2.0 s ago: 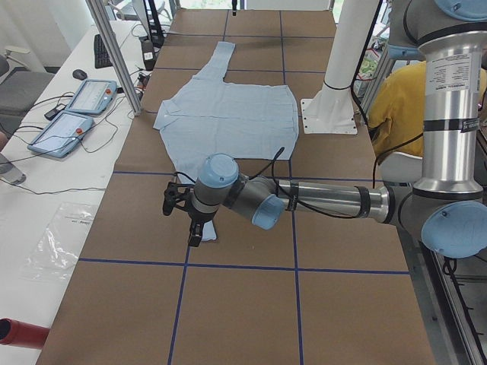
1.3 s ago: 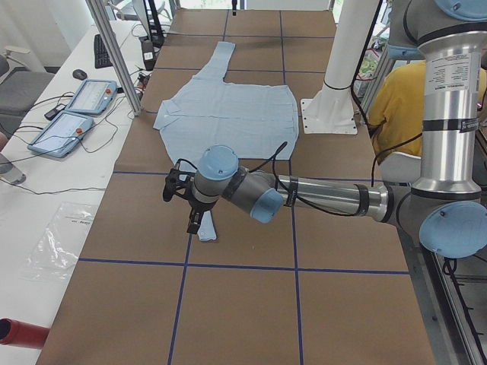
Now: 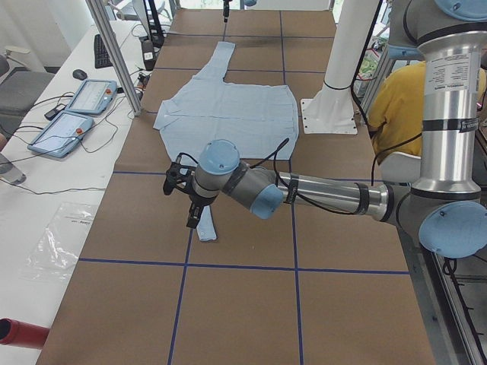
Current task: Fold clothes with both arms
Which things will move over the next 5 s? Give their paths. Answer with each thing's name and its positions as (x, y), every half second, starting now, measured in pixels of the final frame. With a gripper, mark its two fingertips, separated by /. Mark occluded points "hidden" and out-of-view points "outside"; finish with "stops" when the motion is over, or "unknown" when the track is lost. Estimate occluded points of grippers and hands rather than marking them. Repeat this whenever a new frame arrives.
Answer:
robot's right gripper: (226, 23)/(225, 17) (218, 34)/(219, 28) (217, 38)/(219, 33) (218, 42)/(220, 37) (220, 46)/(223, 40) (221, 47)/(222, 43) (220, 46)/(221, 44) (217, 42)/(217, 42) (212, 47)/(212, 47) (204, 68)/(204, 68) (192, 94)/(192, 94)

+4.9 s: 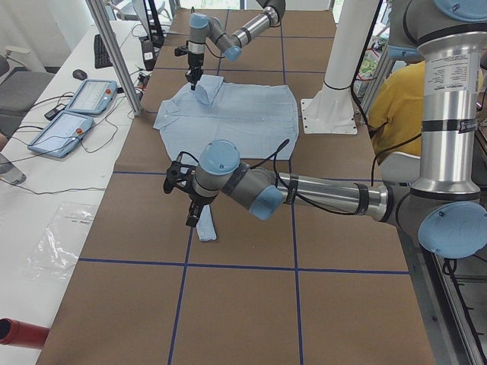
robot's left gripper: (190, 221)/(198, 195) (192, 221)/(200, 196) (192, 221)/(200, 195) (200, 218)/(207, 194) (204, 227)/(209, 204) (200, 233)/(205, 211) (197, 235)/(202, 216) (197, 245)/(201, 227) (200, 245)/(203, 230) (202, 241)/(204, 233) (204, 221)/(204, 221)
robot's right gripper: (194, 90)/(194, 90) (191, 107)/(191, 107) (196, 114)/(196, 114) (196, 119)/(203, 117) (197, 117)/(207, 115) (200, 115)/(210, 113) (201, 115)/(211, 113) (203, 116)/(212, 114) stops

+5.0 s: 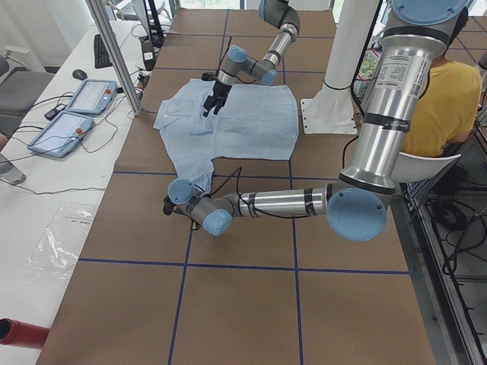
robot's left gripper: (203, 218)/(204, 217) (201, 156)/(201, 156) (204, 113)/(204, 113) (204, 90)/(204, 90) (207, 81)/(207, 81) (212, 84)/(213, 76) (220, 95)/(222, 79) (219, 112)/(221, 96) stops
robot's right gripper: (205, 117)/(214, 115) (206, 110)/(215, 109) (202, 87)/(210, 85) (204, 76)/(211, 74) (207, 67)/(213, 64) (210, 66)/(215, 63) (219, 75)/(226, 73) (256, 83)/(263, 77) (275, 89)/(282, 82) (278, 90)/(285, 82) (283, 91)/(288, 84)

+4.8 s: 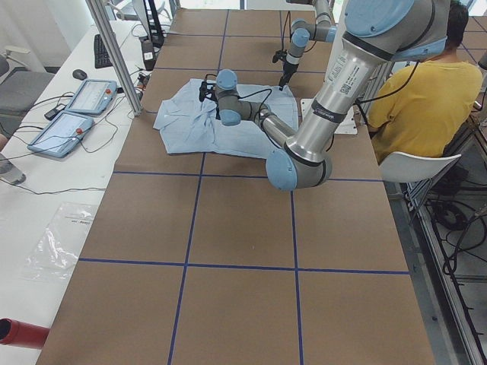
robot's left gripper: (218, 116)/(221, 100) (218, 116)/(221, 99) (218, 116)/(221, 99) (225, 114)/(226, 98) (258, 138)/(256, 121) (283, 151)/(278, 137) (287, 158)/(283, 146) (287, 161)/(283, 150) (287, 163)/(284, 152) (288, 157)/(285, 150) (288, 153)/(288, 152)

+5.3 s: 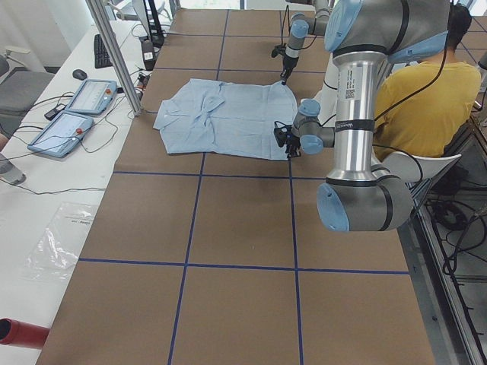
light blue shirt: (226, 119) (226, 119) (226, 119) (226, 119) (226, 118) (226, 118) (223, 117) (219, 117) (215, 117) (205, 118) (202, 118)
robot's left gripper: (288, 156)/(287, 154) (288, 158)/(286, 151) (288, 160)/(285, 153) (288, 160)/(285, 155) (286, 157)/(286, 157) (288, 146)/(288, 146) (292, 126)/(292, 126) (282, 109)/(282, 109) (242, 109)/(242, 109) (217, 113)/(217, 113) (195, 124)/(195, 124)
robot's right gripper: (283, 85)/(283, 85) (283, 85)/(283, 85) (283, 85)/(283, 85) (283, 85)/(283, 85) (283, 85)/(283, 85) (282, 83)/(282, 83) (284, 70)/(284, 70) (277, 63)/(277, 63) (248, 63)/(248, 63) (222, 60)/(222, 60) (203, 69)/(203, 69)

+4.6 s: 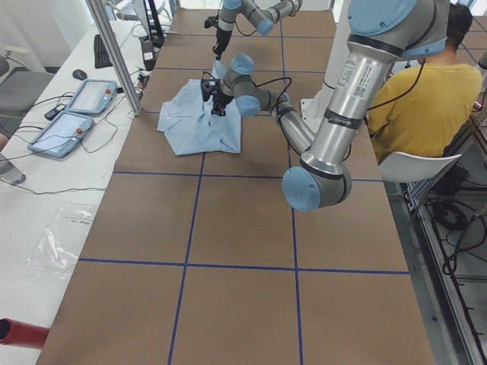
light blue shirt: (203, 118) (202, 118) (201, 117) (201, 117) (201, 118) (201, 118) (201, 118) (201, 118) (202, 117) (208, 115) (214, 113)
robot's left gripper: (212, 114)/(212, 114) (190, 127)/(190, 127) (176, 140)/(176, 140) (174, 148)/(174, 147) (174, 149)/(173, 141) (174, 146)/(174, 138) (176, 145)/(176, 137) (176, 146)/(176, 138) (176, 147)/(176, 138) (177, 148)/(177, 140) (180, 138)/(180, 129)
robot's right gripper: (217, 60)/(217, 60) (200, 71)/(200, 71) (192, 75)/(192, 75) (190, 78)/(190, 78) (187, 79)/(191, 76) (206, 72)/(213, 70) (231, 76)/(239, 75) (234, 83)/(241, 81) (232, 83)/(237, 82) (234, 82)/(234, 82) (254, 75)/(254, 75)

